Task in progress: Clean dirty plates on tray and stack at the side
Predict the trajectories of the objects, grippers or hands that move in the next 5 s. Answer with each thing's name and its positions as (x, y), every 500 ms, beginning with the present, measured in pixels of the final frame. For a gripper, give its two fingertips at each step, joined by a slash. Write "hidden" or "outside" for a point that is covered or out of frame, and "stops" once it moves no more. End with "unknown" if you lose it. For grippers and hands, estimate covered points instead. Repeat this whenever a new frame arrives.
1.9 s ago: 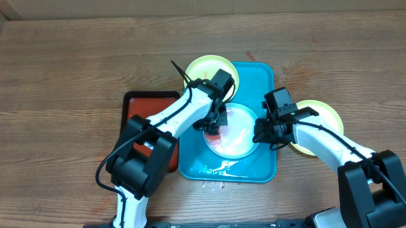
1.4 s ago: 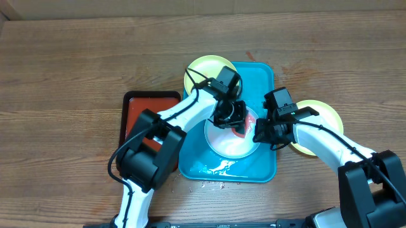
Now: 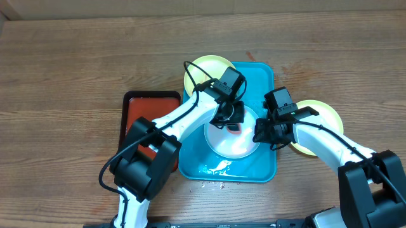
light blue plate: (232, 130) (229, 135) (229, 134) (228, 136) (228, 136) (226, 123) (183, 116) (160, 110) (157, 106) stops
red and dark green sponge: (234, 124) (230, 143) (209, 141) (176, 127) (153, 140) (148, 140) stops
robot's left gripper: (236, 121)/(237, 121) (229, 144)/(229, 144) (202, 140)/(202, 140) (170, 123)/(170, 123) (145, 137)/(147, 137) (122, 134)/(147, 123) (87, 122)/(121, 102) (84, 126)/(119, 105) stops
robot's right gripper: (260, 136)/(260, 136) (258, 137)/(258, 137) (256, 136)/(256, 136) (257, 138)/(257, 138) (257, 138)/(257, 138) (259, 125)/(260, 125) (205, 103)/(205, 103) (193, 104)/(193, 103) (191, 109)/(191, 109) stops

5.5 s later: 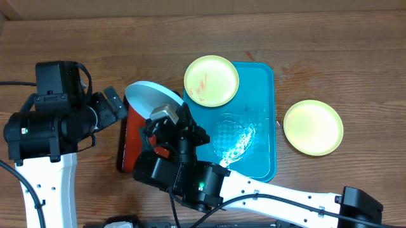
light blue plate: (155, 103) (154, 103) (158, 99) (218, 68) (315, 84) (313, 121) (314, 127) stops
yellow plate: (211, 80) (211, 80) (211, 80) (211, 80) (211, 80) (211, 80) (211, 80) (211, 80) (214, 84) (223, 97) (230, 115)
robot's right gripper: (187, 107)/(187, 107) (186, 107)/(186, 107) (189, 104)/(189, 104) (236, 72)/(236, 72) (353, 105)/(353, 105) (335, 139)/(337, 141) (304, 84)/(318, 89) (235, 61)/(255, 59) (239, 78)/(239, 78) (254, 82)/(254, 82) (255, 112)/(255, 112)

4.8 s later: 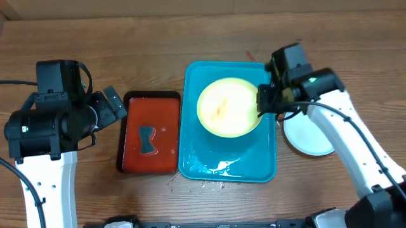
yellow plate: (230, 108) (230, 131) stops
red and dark green sponge: (148, 140) (148, 140) (148, 140) (148, 140) (148, 140) (149, 141) (151, 142) (151, 142) (150, 137) (147, 126) (166, 120)
robot's left gripper: (84, 125)/(119, 105) (84, 125)/(119, 104) (112, 124)/(141, 113) (143, 143)/(152, 140) (147, 148)/(151, 146) (147, 133)/(151, 132) (148, 129)/(160, 125) (149, 146)/(156, 143) (150, 143)/(151, 143) (143, 115)/(144, 115) (156, 110)/(156, 110)
robot's right gripper: (261, 104)/(261, 104) (256, 130)/(259, 130) (255, 113)/(264, 112) (254, 120)/(262, 119) (254, 120)/(262, 119) (255, 120)/(262, 119) (255, 120)/(262, 119) (255, 120)/(262, 120) (271, 113)/(284, 115) (254, 121)/(265, 121) (255, 128)/(255, 128)

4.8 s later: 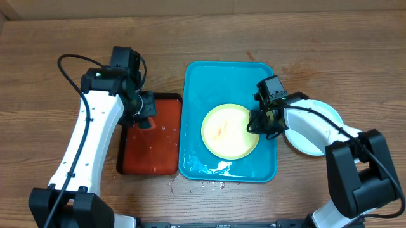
red and dark green sponge: (145, 120) (197, 119) (221, 130) (229, 127) (238, 124) (232, 132) (210, 128) (206, 131) (207, 135) (201, 137) (166, 129)
robot's left gripper: (145, 116)/(145, 116) (200, 103)/(200, 103) (215, 130)/(215, 130) (206, 121)/(207, 121) (242, 121)/(242, 121) (229, 137)/(229, 137) (201, 130)/(201, 130) (240, 123)/(240, 123) (230, 141)/(230, 141) (196, 133)/(196, 133) (164, 116)/(165, 116)

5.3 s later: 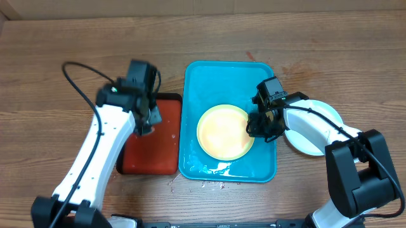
yellow plate: (226, 132) (219, 124) (194, 116) (161, 110) (158, 108) (159, 105) (160, 103) (160, 102) (162, 102) (160, 110) (158, 112)
red and dark green sponge: (145, 125) (149, 136) (151, 143) stops
robot's left gripper: (142, 124)/(142, 124) (139, 142)/(151, 138) (102, 120)/(133, 104) (90, 128)/(128, 109) (93, 125)/(130, 107) (95, 124)/(131, 106) (95, 138)/(132, 120) (66, 160)/(108, 139) (66, 157)/(108, 136) stops
robot's right gripper: (253, 133)/(253, 133) (257, 136)/(257, 136) (214, 100)/(214, 100) (194, 99)/(195, 99) (190, 106)/(190, 106) (193, 104)/(193, 104) (193, 104)/(193, 104) (193, 104)/(193, 104) (193, 104)/(193, 104) (185, 115)/(185, 115) (185, 115)/(185, 115)

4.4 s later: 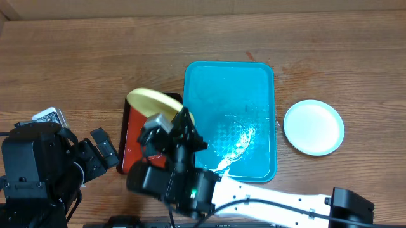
yellow plate: (160, 110) (159, 112) (159, 108) (192, 89) (276, 87) (314, 117) (314, 127) stops
robot's right gripper: (188, 111)/(188, 111) (185, 115)/(185, 115) (185, 114)/(185, 114) (209, 88)/(209, 88) (322, 101)/(322, 101) (333, 133)/(339, 142) (292, 107)/(317, 116) (272, 125)/(302, 127) (293, 116)/(330, 104) (276, 140)/(307, 127) (271, 141)/(301, 127)

